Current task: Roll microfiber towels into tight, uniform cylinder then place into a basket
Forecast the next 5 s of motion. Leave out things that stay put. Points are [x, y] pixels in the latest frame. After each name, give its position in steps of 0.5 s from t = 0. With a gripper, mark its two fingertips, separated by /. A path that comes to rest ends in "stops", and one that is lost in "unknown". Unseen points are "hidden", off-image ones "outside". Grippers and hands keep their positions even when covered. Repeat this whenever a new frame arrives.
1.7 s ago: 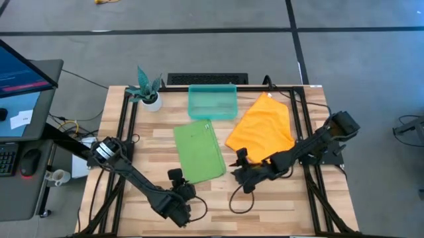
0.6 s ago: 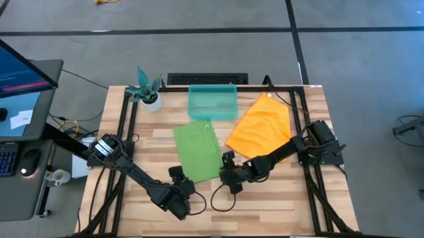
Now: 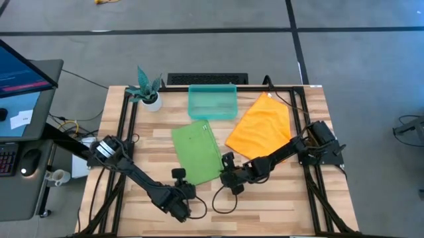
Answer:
green microfiber towel: [198, 153] [201, 160] [204, 169] [204, 170] [204, 168] [204, 167] [203, 166] [203, 165] [203, 164] stops
robot's left gripper: [190, 183]/[190, 184] [192, 189]/[192, 189] [190, 199]/[190, 199] [187, 196]/[187, 196] [188, 175]/[188, 175] [180, 165]/[180, 165] [181, 161]/[181, 161] [181, 159]/[182, 160] [180, 159]/[182, 163] [171, 163]/[174, 168] [178, 163]/[181, 168]
robot's right gripper: [221, 173]/[220, 172] [222, 181]/[222, 180] [227, 188]/[227, 187] [227, 185]/[227, 185] [222, 157]/[222, 157] [216, 152]/[216, 152] [216, 150]/[216, 149] [215, 145]/[215, 144] [215, 146]/[215, 145] [214, 147]/[215, 145] [220, 146]/[222, 140]

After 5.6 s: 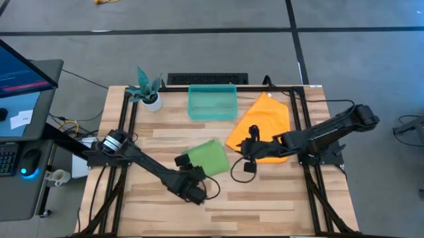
robot's left gripper: [193, 167]/[195, 173] [194, 174]/[195, 180] [186, 170]/[188, 175] [178, 169]/[180, 174] [180, 164]/[182, 170] [181, 156]/[183, 161] [178, 155]/[181, 160] [181, 156]/[184, 161] [189, 172]/[191, 177] [184, 175]/[186, 180] [183, 175]/[185, 180]
robot's right gripper: [235, 151]/[236, 146] [230, 150]/[230, 145] [215, 155]/[215, 150] [214, 155]/[214, 151] [216, 154]/[216, 149] [223, 173]/[221, 168] [222, 174]/[220, 169] [221, 170]/[220, 165] [214, 174]/[213, 172] [217, 169]/[217, 168] [219, 169]/[219, 168]

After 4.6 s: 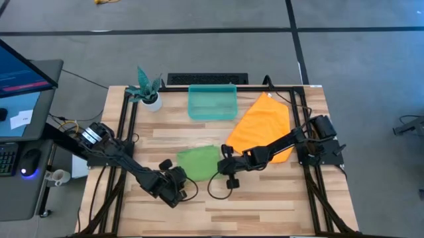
green microfiber towel: [199, 164] [199, 164] [199, 164] [199, 164] [199, 164] [199, 164] [199, 164] [199, 164] [199, 164] [200, 166] [202, 173]
robot's left gripper: [182, 175]/[185, 180] [182, 175]/[184, 180] [185, 178]/[186, 185] [192, 183]/[192, 190] [191, 171]/[193, 182] [185, 176]/[187, 187] [183, 176]/[185, 186] [183, 173]/[185, 183] [183, 175]/[184, 180] [184, 179]/[184, 179] [186, 192]/[186, 193]
robot's right gripper: [218, 170]/[218, 169] [220, 167]/[220, 165] [231, 176]/[231, 175] [234, 179]/[234, 178] [232, 178]/[232, 174] [223, 183]/[222, 175] [218, 182]/[217, 173] [217, 182]/[215, 174] [216, 179]/[215, 172] [216, 177]/[216, 177] [222, 188]/[222, 188]

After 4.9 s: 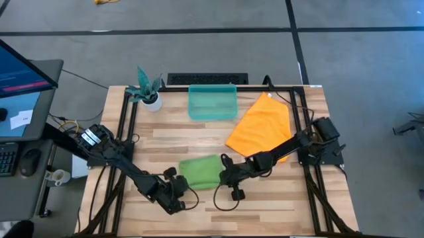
green microfiber towel: [202, 173] [203, 177] [205, 178] [206, 179] [207, 182] stops
robot's left gripper: [185, 189]/[186, 190] [188, 198]/[188, 199] [188, 199]/[188, 200] [188, 195]/[188, 196] [191, 201]/[191, 201] [189, 202]/[189, 202] [189, 197]/[190, 198] [186, 198]/[187, 202] [192, 209]/[192, 213] [196, 204]/[196, 207] [195, 192]/[195, 195]
robot's right gripper: [221, 186]/[220, 185] [222, 181]/[222, 181] [227, 192]/[227, 192] [226, 184]/[226, 184] [234, 194]/[234, 194] [230, 194]/[230, 194] stops

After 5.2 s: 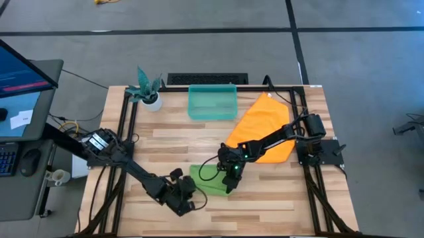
robot's right gripper: [228, 192]/[228, 192] [227, 193]/[228, 190] [231, 186]/[232, 182] [232, 193]/[230, 185] [227, 196]/[227, 195] [227, 196]/[227, 195] [224, 191]/[224, 191] [226, 183]/[226, 183] stops

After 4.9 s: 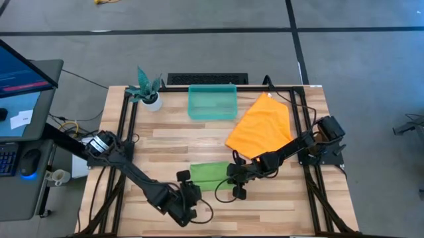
robot's left gripper: [200, 186]/[201, 192] [202, 186]/[202, 187] [197, 185]/[197, 185] stops
robot's right gripper: [229, 183]/[229, 183] [229, 183]/[229, 183] [229, 183]/[229, 183] [228, 185]/[229, 180] [229, 186]/[229, 180] [235, 181]/[235, 176] [241, 188]/[240, 181] [236, 191]/[235, 183] [231, 194]/[229, 184] [232, 188]/[229, 178] [242, 181]/[240, 172]

